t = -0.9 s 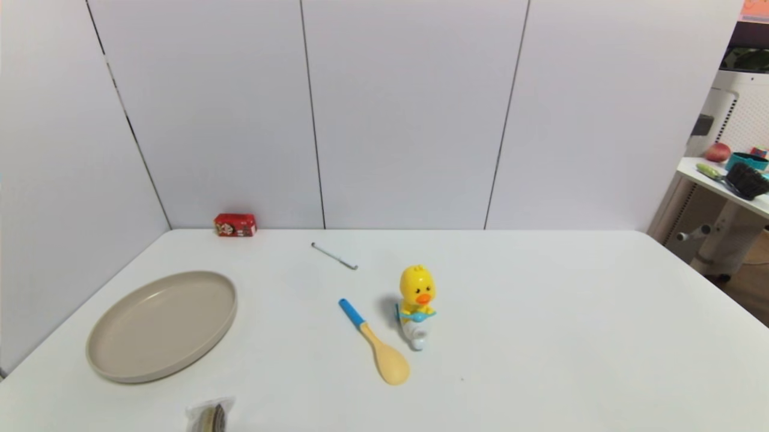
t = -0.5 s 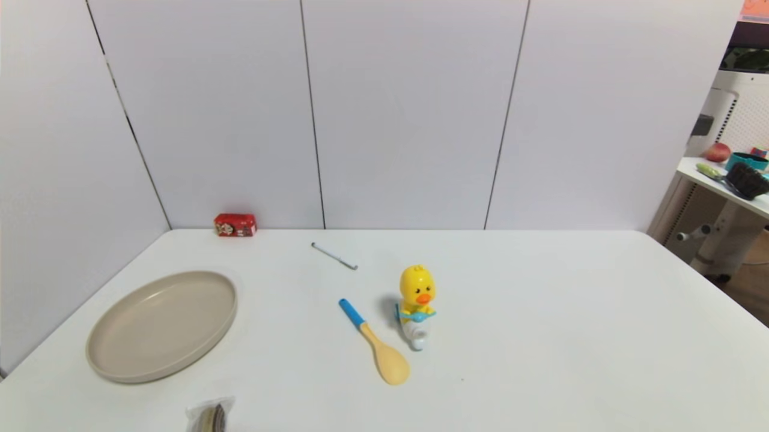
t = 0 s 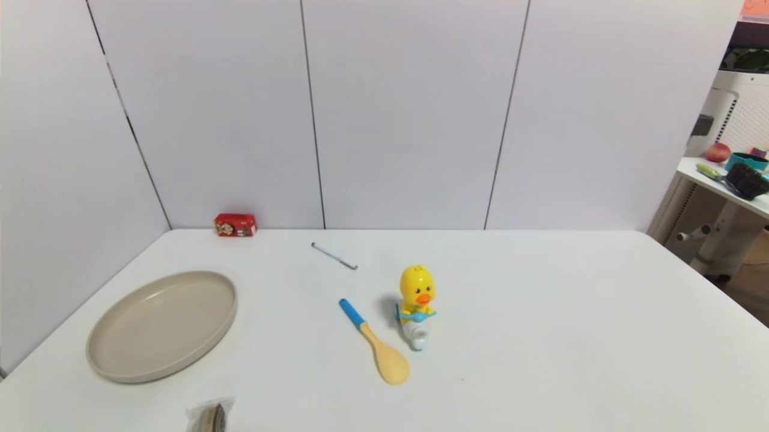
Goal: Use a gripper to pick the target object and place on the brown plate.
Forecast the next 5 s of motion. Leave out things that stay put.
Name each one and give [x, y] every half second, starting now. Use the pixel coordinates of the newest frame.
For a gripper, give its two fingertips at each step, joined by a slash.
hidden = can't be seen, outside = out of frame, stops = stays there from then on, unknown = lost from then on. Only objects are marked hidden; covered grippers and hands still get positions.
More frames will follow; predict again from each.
yellow toy duck on scooter: [417, 306] [417, 306] [417, 306] [417, 306] [417, 306] [417, 306] [417, 306] [417, 306] [417, 302] [416, 296] [408, 288]
robot's left gripper: outside outside/[65, 350] [249, 179]/[284, 230] [349, 217]/[378, 256] [356, 257]/[379, 298] [374, 265]/[393, 308] [395, 267]/[414, 312] [403, 261]/[426, 301] [411, 263]/[434, 302] [416, 263]/[439, 303] [423, 267]/[433, 285]

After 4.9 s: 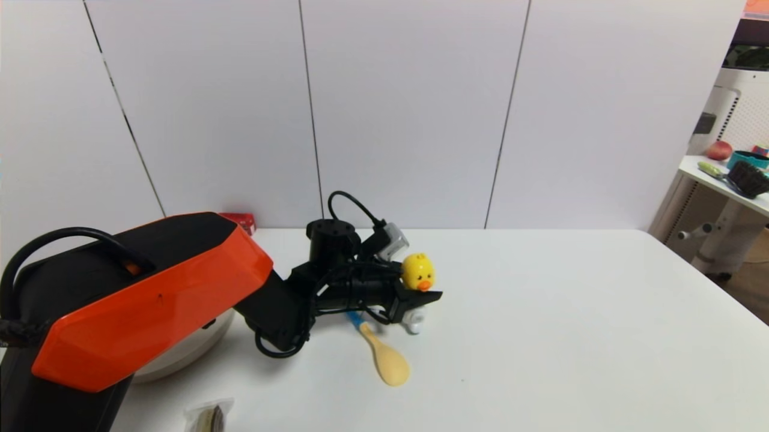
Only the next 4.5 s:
yellow toy duck on scooter: [416, 292] [356, 268] [296, 244] [246, 231] [235, 265] [227, 288] stops
robot's left gripper: [422, 266]/[434, 286] [424, 269]/[429, 277] [362, 234]/[368, 241] [221, 217]/[228, 223] [170, 257]/[186, 266] [144, 281]/[176, 299] [89, 365]/[137, 407] outside outside outside

